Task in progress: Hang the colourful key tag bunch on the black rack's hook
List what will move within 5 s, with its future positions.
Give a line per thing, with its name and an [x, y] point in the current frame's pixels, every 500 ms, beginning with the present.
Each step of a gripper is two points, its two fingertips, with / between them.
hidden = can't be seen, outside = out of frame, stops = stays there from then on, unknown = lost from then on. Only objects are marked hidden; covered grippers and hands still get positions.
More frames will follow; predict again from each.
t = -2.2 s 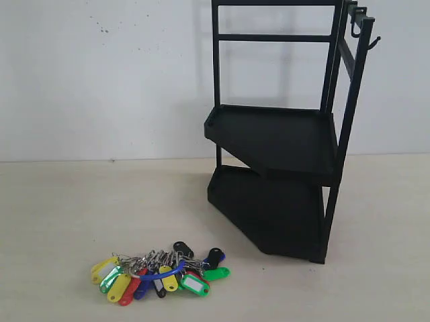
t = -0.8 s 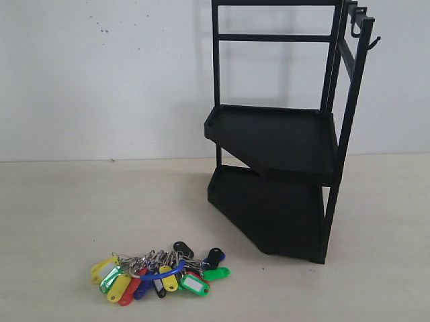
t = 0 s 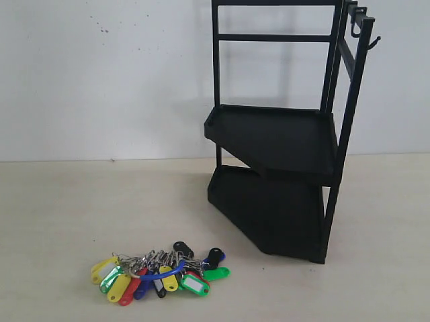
robot's right gripper: outside outside [381, 187]/[381, 187] [207, 263]/[207, 263] [189, 239]/[190, 235] [175, 285]/[177, 244] [149, 297]/[150, 255] [139, 302]/[142, 261] [147, 286]/[150, 265] [147, 286]/[150, 265] [150, 294]/[152, 273]

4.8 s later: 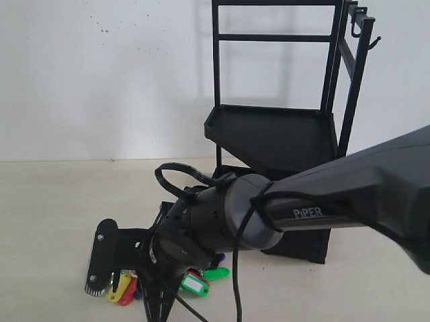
colourful key tag bunch: [160, 273] [164, 271] [219, 228] [287, 175] [355, 123] hidden hidden [415, 113] [409, 110] [395, 105] [374, 106]
robot's right gripper: [148, 288]/[151, 266] [149, 280]/[149, 277] [148, 180]/[150, 178] [263, 100]/[265, 98] [382, 33]/[385, 31] [407, 31]/[410, 29] outside outside [421, 40]/[424, 39] [413, 25]/[416, 25] [384, 46]/[386, 46]

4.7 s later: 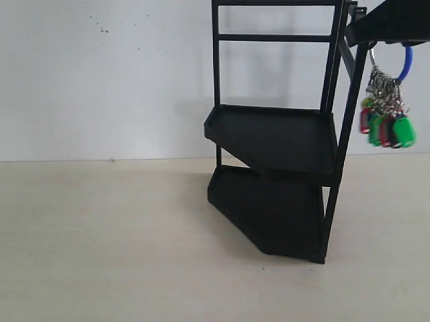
colourful key tag bunch: [388, 101] [365, 109] [342, 116] [341, 120] [345, 123] stops
robot's right gripper: [387, 32]/[389, 31] [384, 50]/[386, 49] [366, 59]/[398, 48] [367, 55]/[415, 40] outside outside outside outside stops

